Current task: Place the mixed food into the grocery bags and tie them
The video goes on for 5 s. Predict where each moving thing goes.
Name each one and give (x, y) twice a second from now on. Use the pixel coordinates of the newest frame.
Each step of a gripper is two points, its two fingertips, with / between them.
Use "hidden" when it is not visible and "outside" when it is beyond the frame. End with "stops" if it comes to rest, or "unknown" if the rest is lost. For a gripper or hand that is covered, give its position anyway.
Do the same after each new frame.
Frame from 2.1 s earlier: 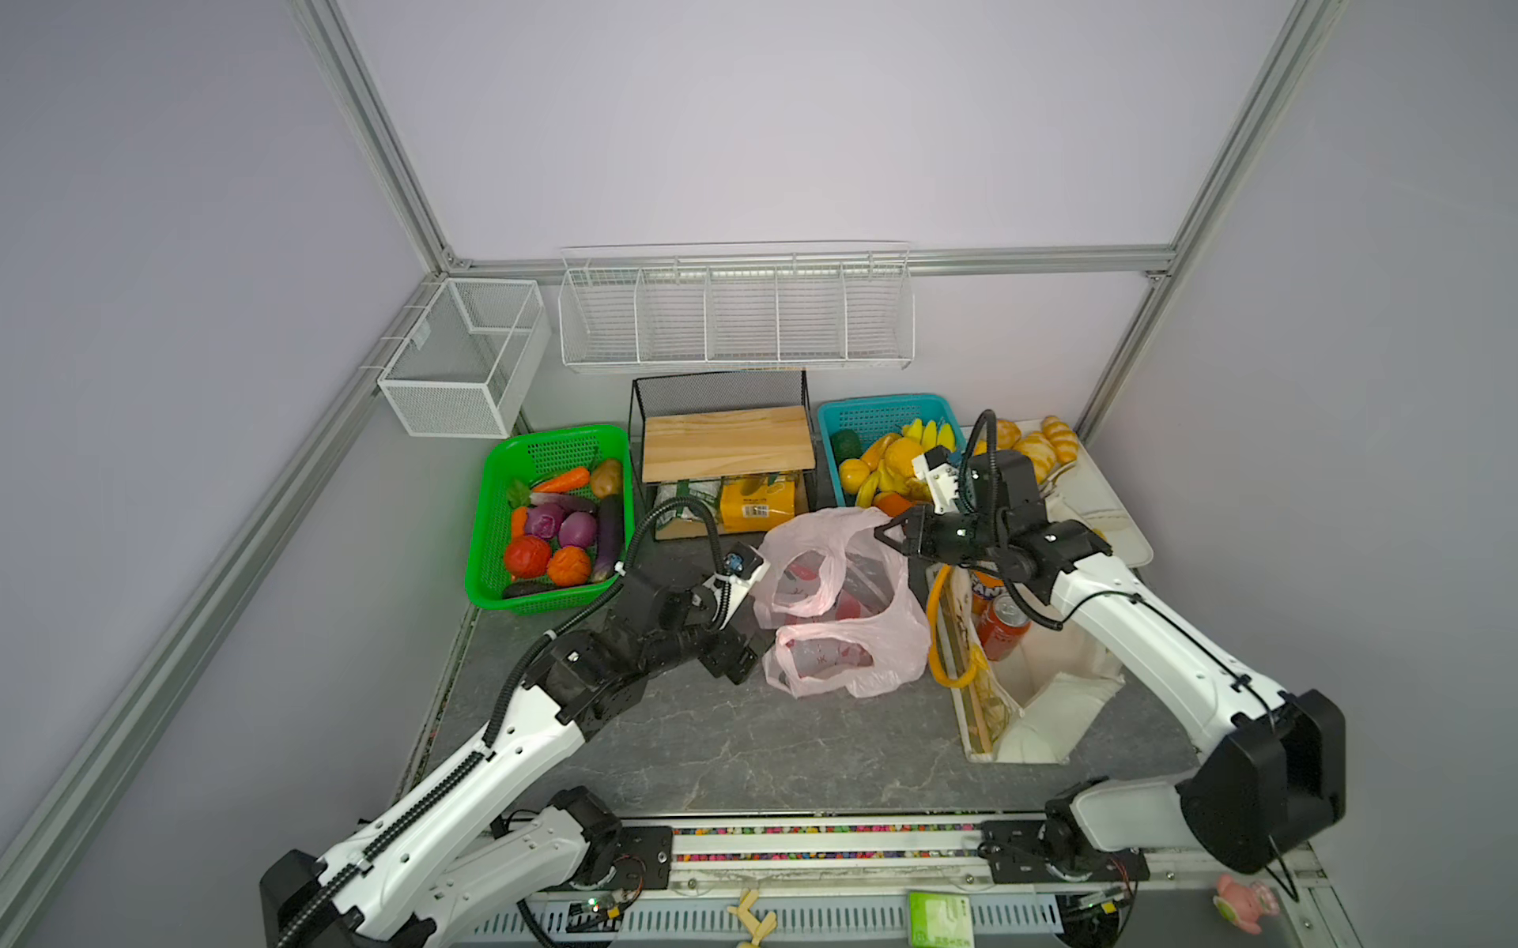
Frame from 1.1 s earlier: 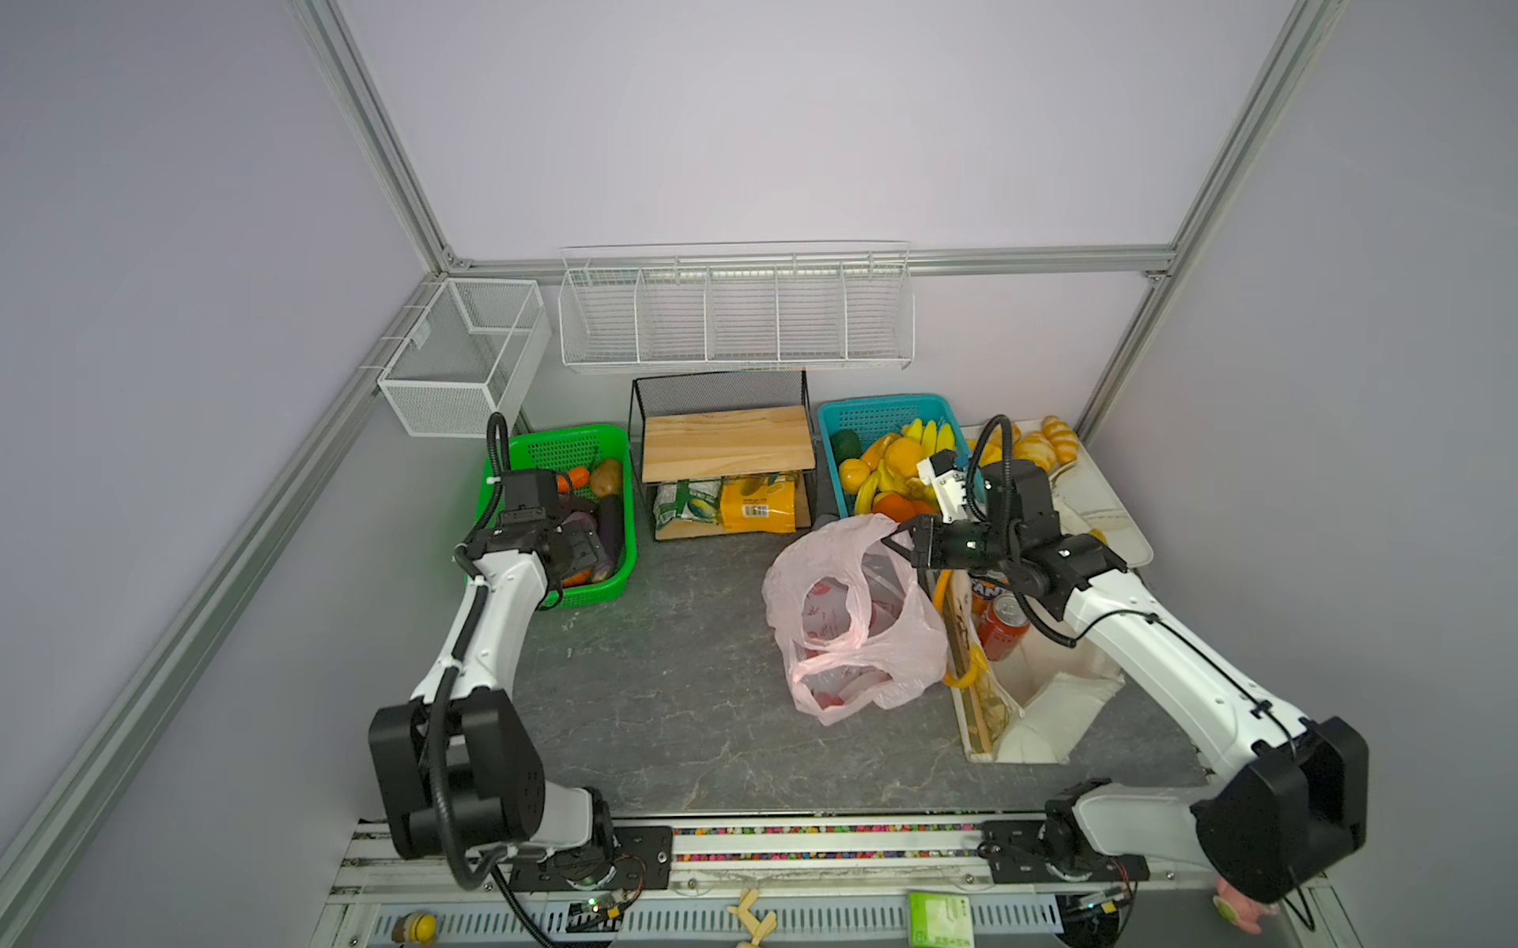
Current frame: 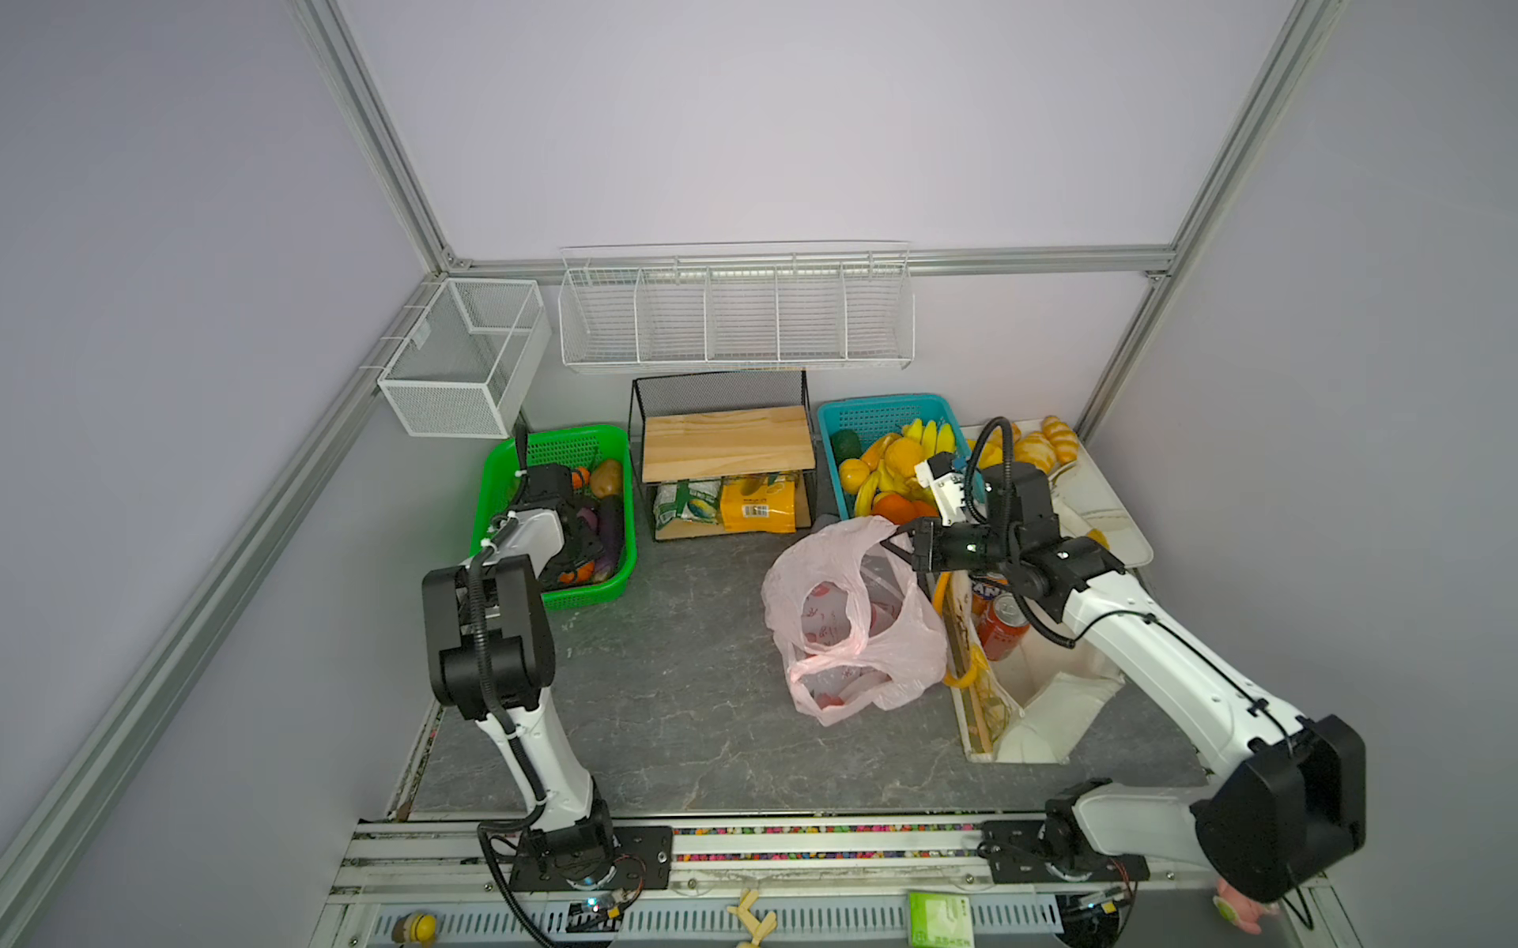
small orange pumpkin: (576, 564) hidden (747, 647) (823, 633) hidden (847, 638) (859, 630) (868, 635) (880, 633) (874, 629) (869, 626)
robot's left gripper: (556, 571)/(588, 553) (594, 549)/(629, 531) (726, 638)/(760, 643) (808, 618)/(837, 626) (800, 601)/(841, 602) (782, 592)/(833, 605) (729, 596)/(779, 606) (785, 620)/(787, 621) (745, 610)/(774, 609) (559, 540)/(605, 518) (558, 548)/(601, 521)
robot's right gripper: (882, 535)/(883, 535) (885, 533)/(885, 533) (880, 526)/(881, 526) (872, 534)/(873, 534) (862, 550)/(863, 550) (884, 538)/(885, 538) (894, 535)/(895, 535) (923, 531)/(924, 531) (923, 533)/(924, 533) (907, 537)/(908, 537) (903, 536)/(904, 536)

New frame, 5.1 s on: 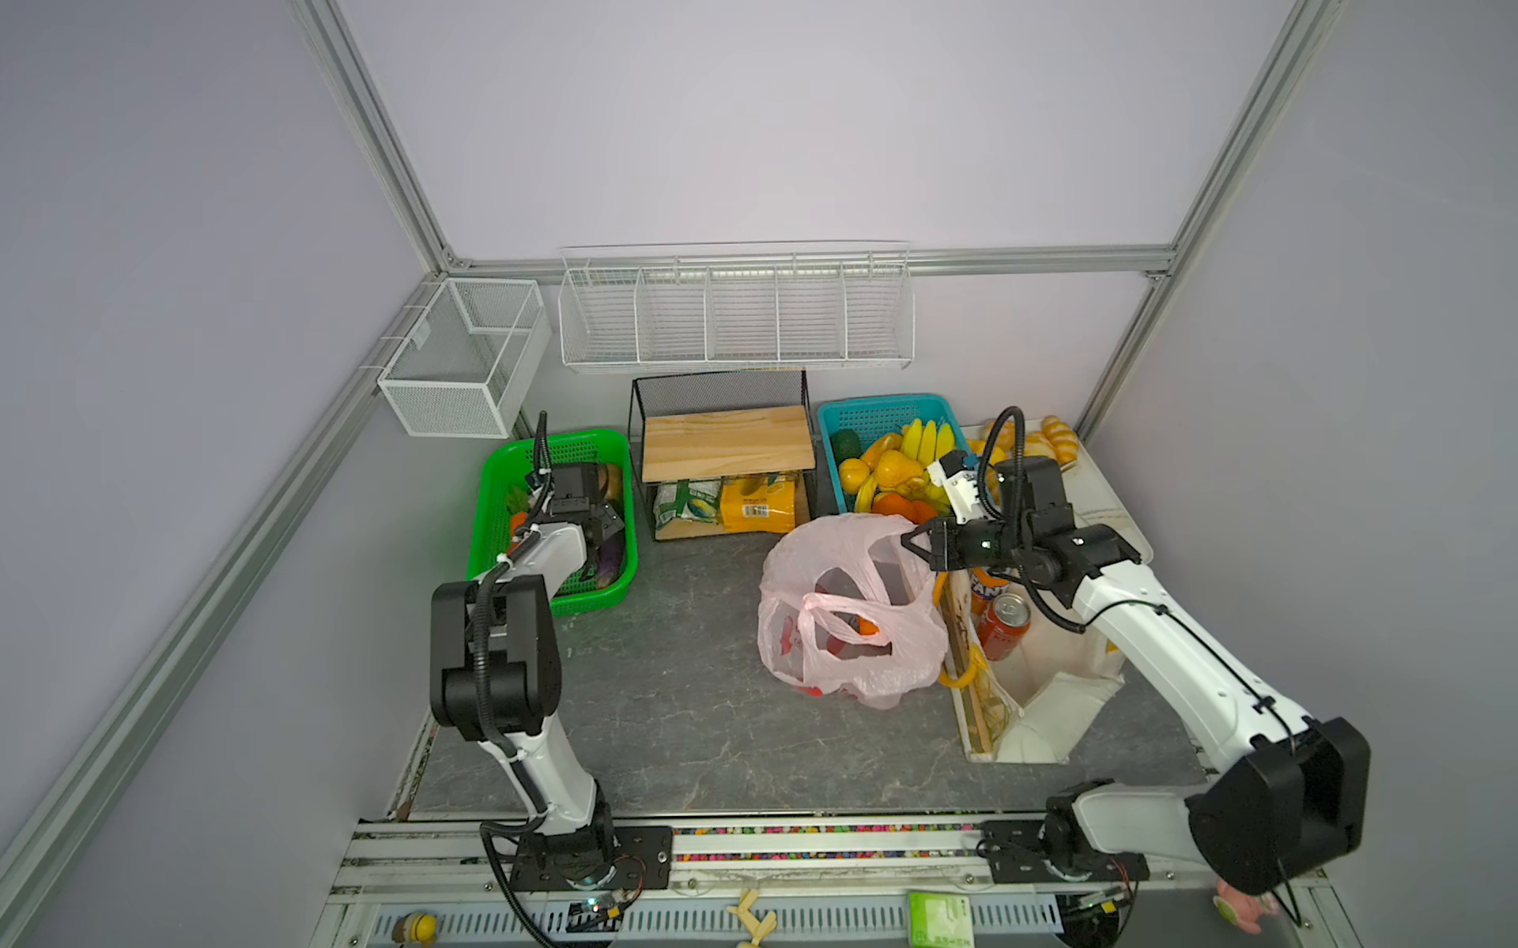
small orange pumpkin: (868, 626) (868, 626) (868, 626) (868, 626) (868, 626) (869, 626) (872, 627) (870, 632) (862, 630) (843, 623) (828, 619)
robot's left gripper: (557, 547)/(599, 519) (562, 541)/(600, 511) (560, 558)/(596, 526) (566, 555)/(595, 527) (572, 563)/(601, 533) (652, 561)/(690, 543) (767, 627)/(801, 636) (829, 621)/(863, 638) (807, 629)/(845, 654) (792, 608)/(832, 634) (723, 561)/(765, 576)

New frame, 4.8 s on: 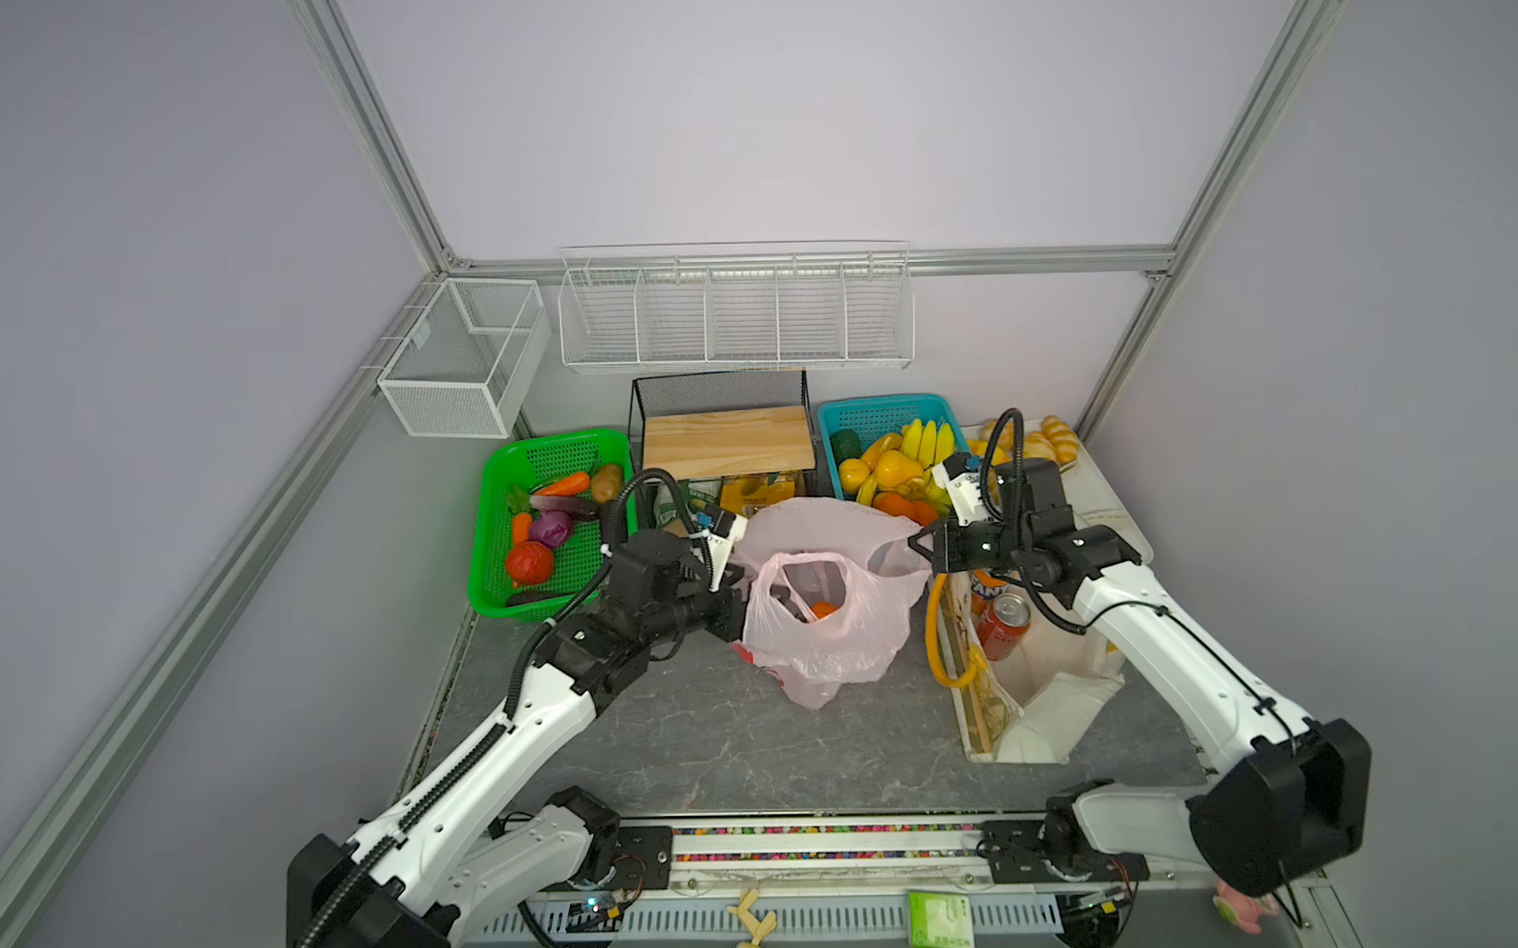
small orange pumpkin: (823, 616) (837, 624) (852, 632) (851, 633) (848, 631) (847, 630) (847, 630) (847, 630) (847, 630) (854, 632) (860, 633)
red tomato: (529, 562) hidden hidden hidden hidden hidden hidden hidden (702, 559) (761, 595) (824, 633)
robot's left gripper: (744, 572)/(785, 592) (727, 553)/(765, 566) (599, 525)/(653, 511) (530, 570)/(577, 541) (512, 560)/(563, 546) (509, 558)/(556, 549) (515, 570)/(557, 565) (550, 532)/(594, 526) (649, 553)/(696, 553) (750, 598)/(787, 618) (805, 628)/(836, 656)

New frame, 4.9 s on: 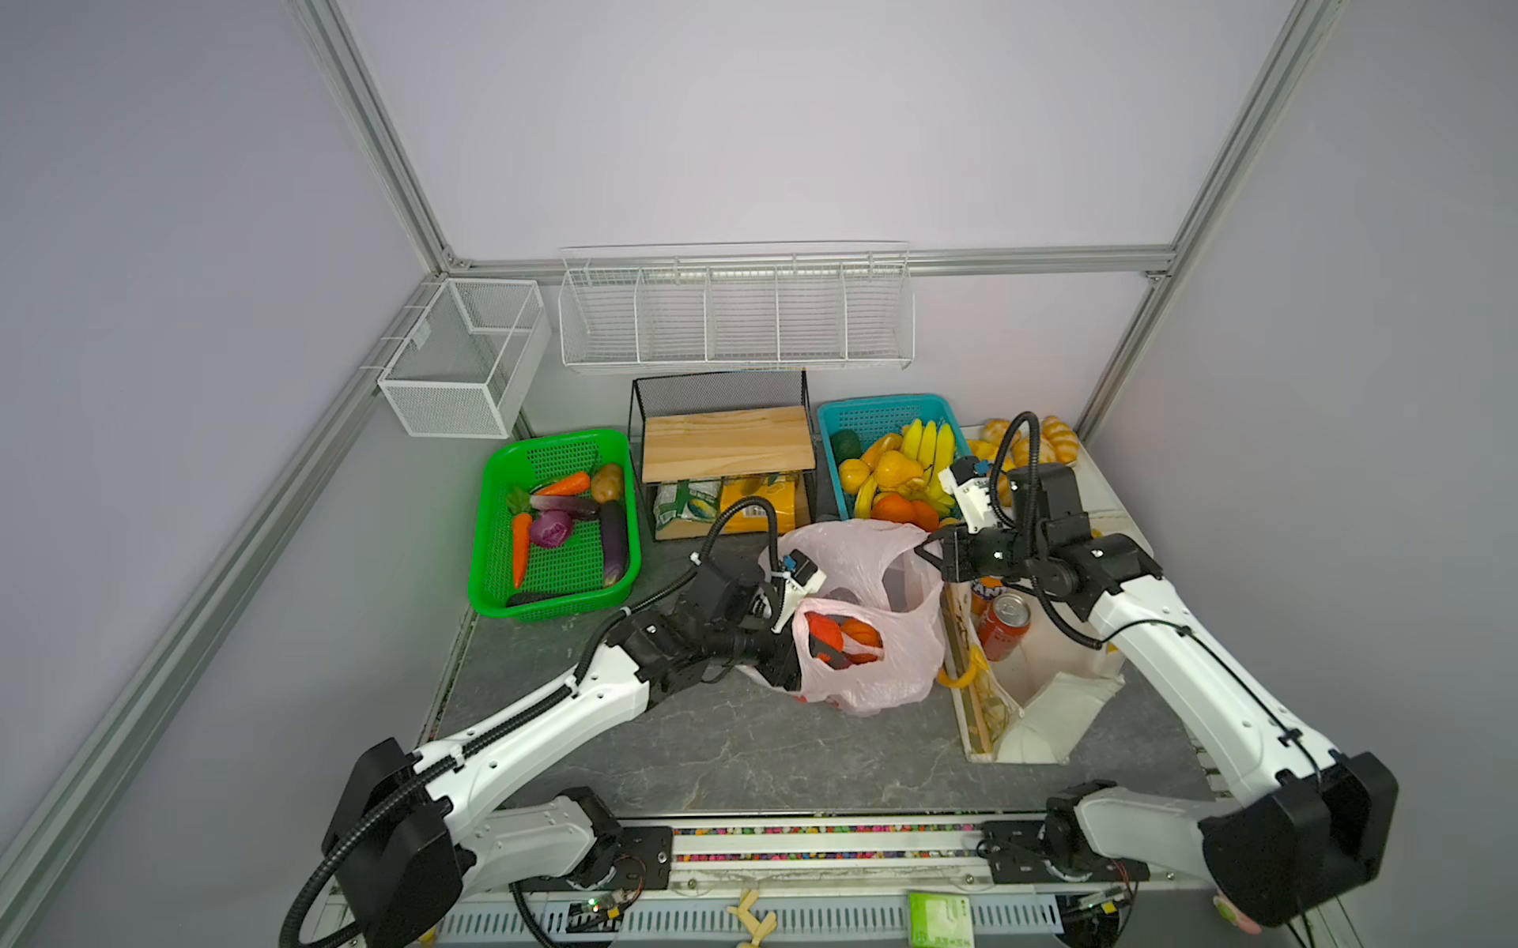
robot's left gripper: (805, 628)/(836, 656) (796, 631)/(827, 659) (787, 617)/(824, 649) (770, 597)/(812, 629) (670, 527)/(722, 531) (560, 553)/(609, 531) (568, 544)/(605, 525) (588, 524)/(621, 504) (597, 528)/(625, 510) (596, 550)/(628, 531) (599, 557)/(624, 546)

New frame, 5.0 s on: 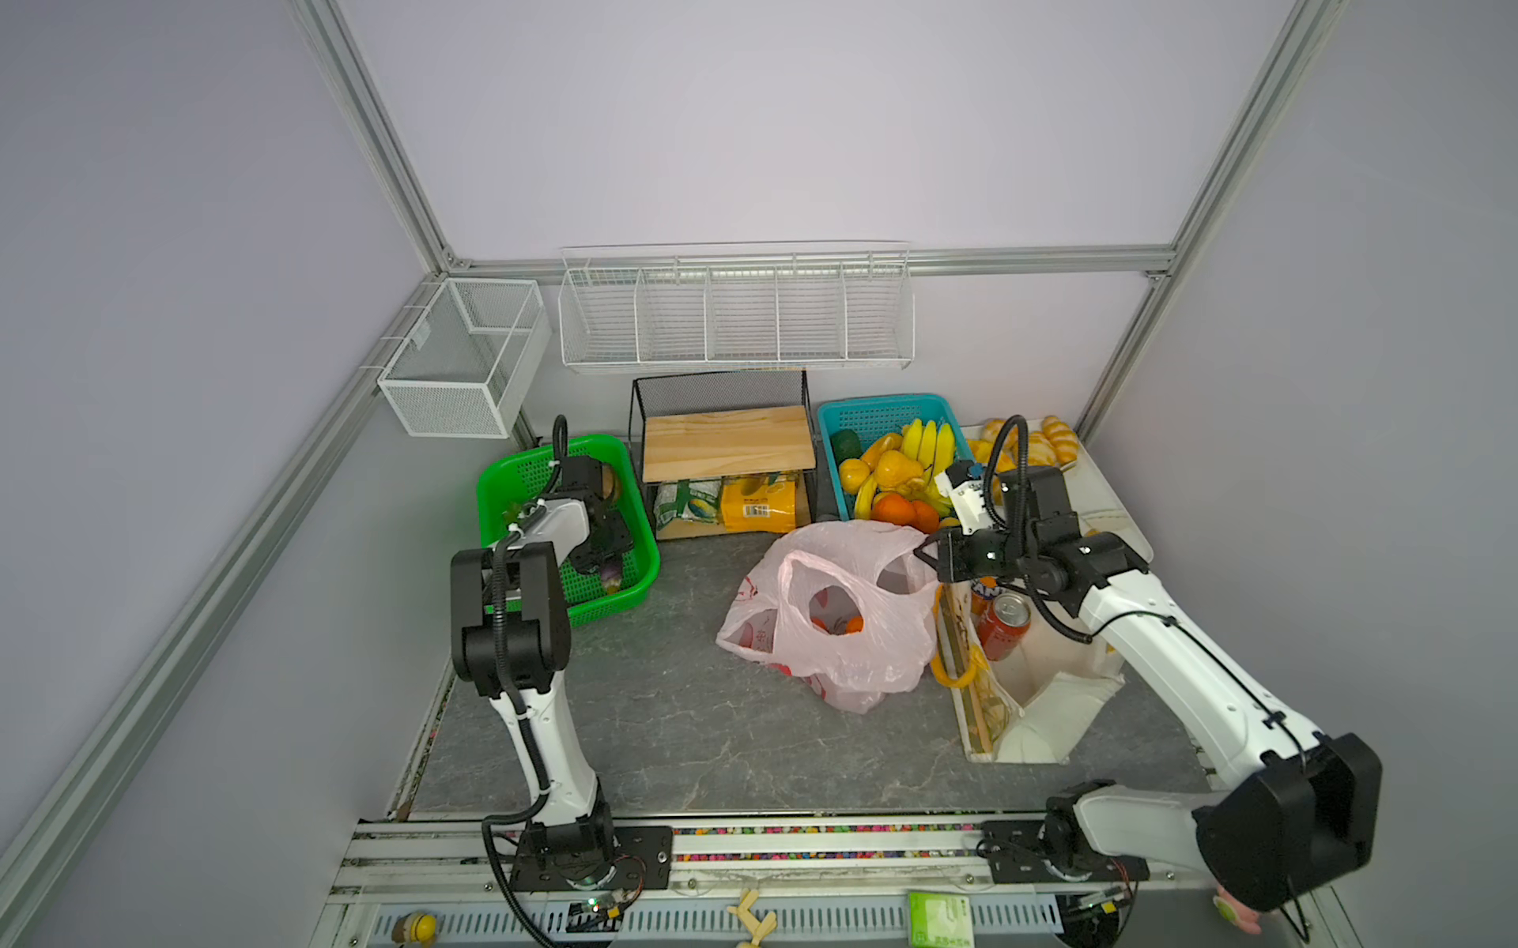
large dark eggplant: (607, 552) (602, 533) (733, 559) (830, 583) (849, 626) (842, 631) hidden hidden hidden hidden hidden
robot's left gripper: (599, 557)/(624, 546) (593, 527)/(616, 515) (725, 558)/(749, 565) (829, 572)/(842, 598) (854, 622)/(859, 650) (853, 613)/(861, 642) (853, 603)/(864, 649) (790, 578)/(816, 622) (772, 543)/(807, 581) (801, 568)/(803, 570) (799, 570)/(813, 585)
robot's right gripper: (916, 544)/(917, 544) (916, 544)/(917, 544) (915, 543)/(916, 542) (917, 541)/(919, 540) (914, 541)/(915, 541) (912, 539)/(914, 538) (915, 537)/(917, 537) (916, 537)/(918, 537) (909, 541)/(911, 540) (895, 525)/(897, 525) (833, 510)/(839, 509)

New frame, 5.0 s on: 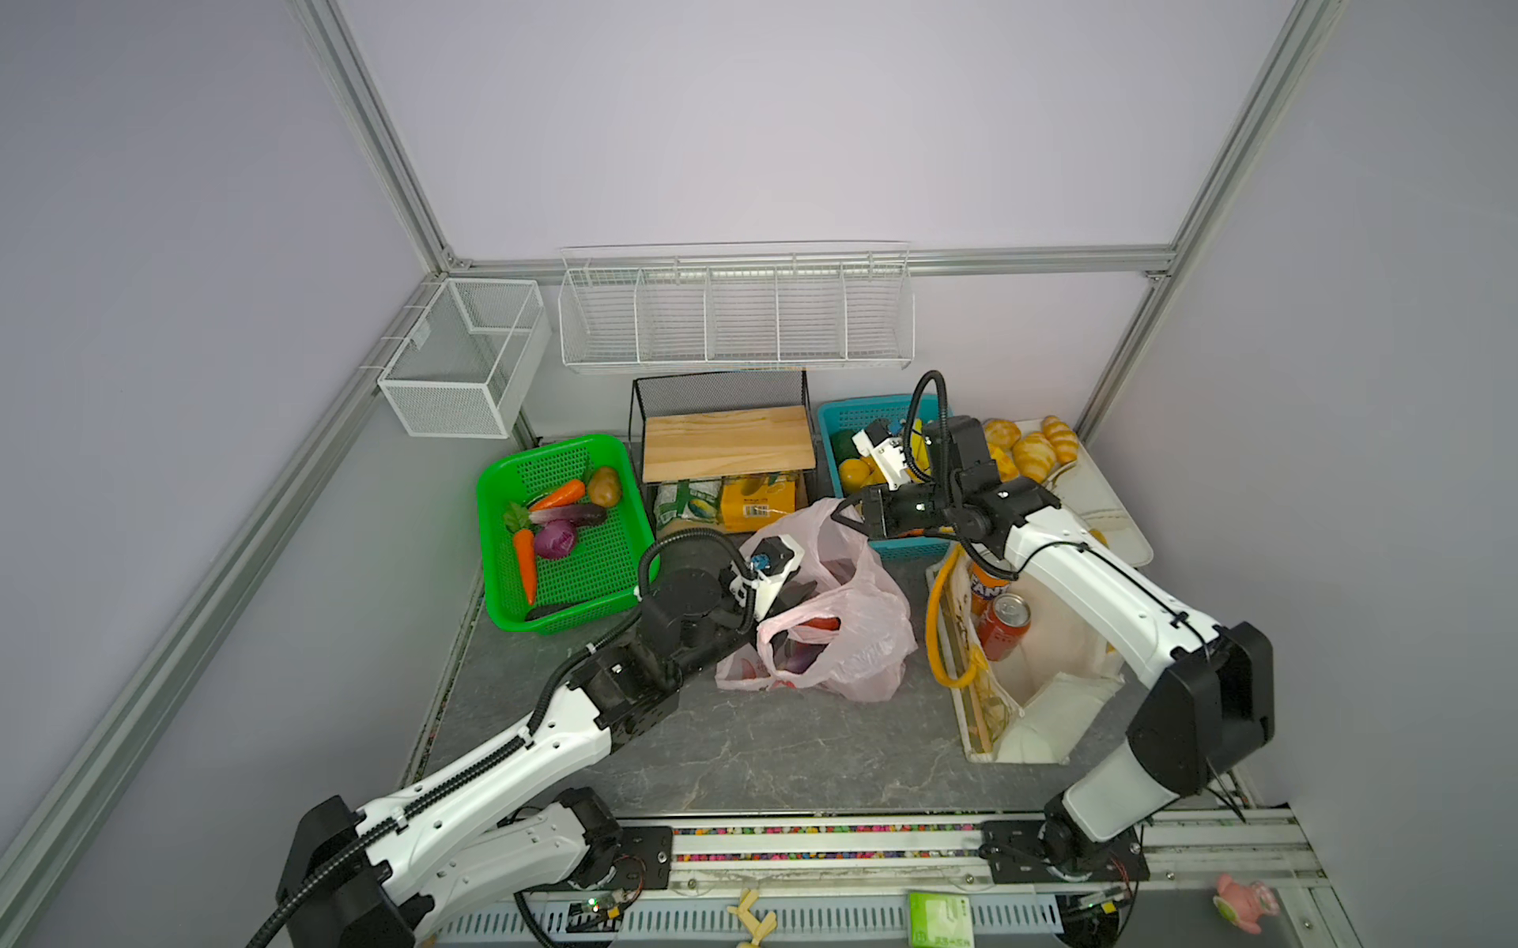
pink plastic bag: (825, 607) (828, 619) (823, 621) (836, 614) (848, 610) (854, 613) (862, 613) (860, 605) (858, 602) (860, 599) (830, 596)
small orange pumpkin: hidden (854, 609) hidden hidden hidden (875, 604) hidden hidden hidden hidden (802, 602)
robot's left gripper: (799, 570)/(813, 585) (848, 562)/(862, 574) (855, 543)/(871, 552) (833, 534)/(858, 545) (757, 552)/(793, 579) (782, 554)/(820, 603) (786, 527)/(805, 543) (774, 516)/(776, 517) (747, 531)/(796, 556) (803, 553)/(804, 554) (758, 574)/(759, 573)
robot's right gripper: (833, 510)/(839, 509) (892, 518)/(935, 498) (861, 658)/(895, 591) (863, 595)/(888, 572) (931, 568)/(933, 567) (922, 573)/(924, 572) (926, 572)/(927, 571) (943, 558)/(944, 557) (932, 551)/(933, 550) (944, 529)/(948, 526) (913, 530)/(950, 505)

